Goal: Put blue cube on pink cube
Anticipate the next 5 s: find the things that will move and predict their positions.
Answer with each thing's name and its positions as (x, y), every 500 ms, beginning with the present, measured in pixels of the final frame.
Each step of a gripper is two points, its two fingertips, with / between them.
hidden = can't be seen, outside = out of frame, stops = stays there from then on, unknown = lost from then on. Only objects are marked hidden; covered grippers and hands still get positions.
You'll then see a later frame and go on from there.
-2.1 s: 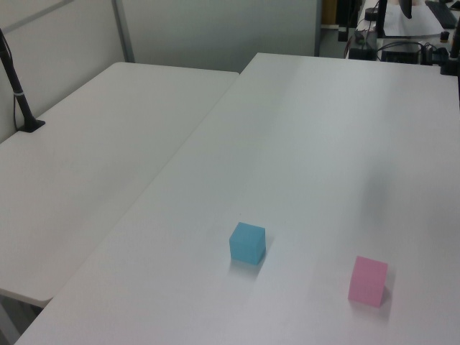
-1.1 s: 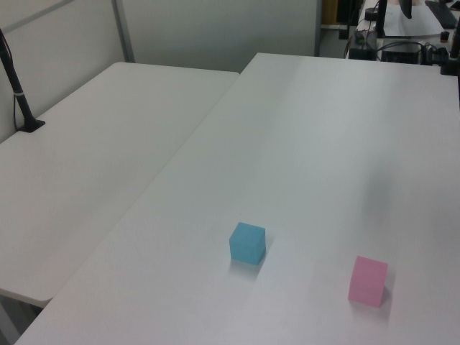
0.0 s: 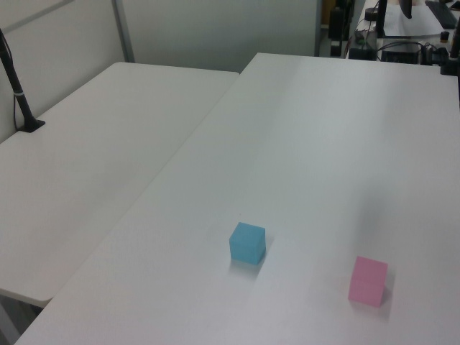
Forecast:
blue cube: (248, 244) (248, 244) (248, 244) (248, 244) (248, 244) (247, 241) (243, 234) (246, 192) (259, 162) (294, 167) (355, 201)
gripper: (345, 41)/(337, 56) (340, 81)/(333, 101) (315, 135)/(307, 159) (277, 199)/(267, 225) (263, 221)/(249, 248) (257, 226)/(243, 251) (253, 231)/(243, 248) (252, 183)/(241, 198) (261, 149)/(249, 162) (308, 155)/(300, 171) (360, 189)/(351, 207)

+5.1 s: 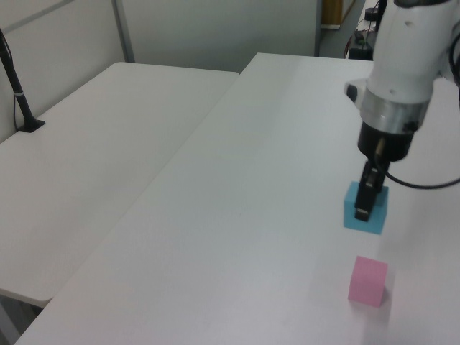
blue cube: (366, 208) (382, 233) (386, 247) (383, 250) (378, 251) (375, 254) (372, 257) stops
gripper: (368, 197)/(360, 215) (386, 222)/(380, 243) (392, 242)/(388, 262) (385, 240)/(383, 261) (380, 240)/(377, 261) (378, 245)/(374, 265) (375, 249)/(371, 272) (377, 242)/(369, 275) (372, 200)/(360, 231) (379, 123)/(368, 151) (363, 49)/(352, 67)

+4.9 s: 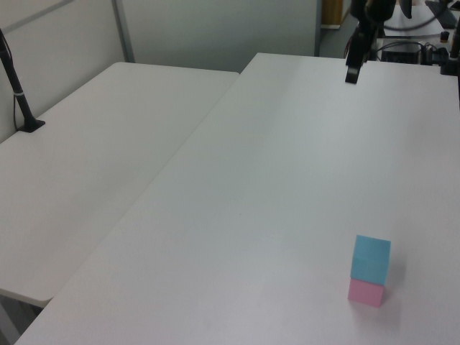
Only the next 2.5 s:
gripper: (362, 60)/(352, 80) (373, 18)/(364, 31) (367, 33)/(359, 47) (360, 38)/(351, 52) (352, 36)/(343, 51) (353, 34)/(342, 48)

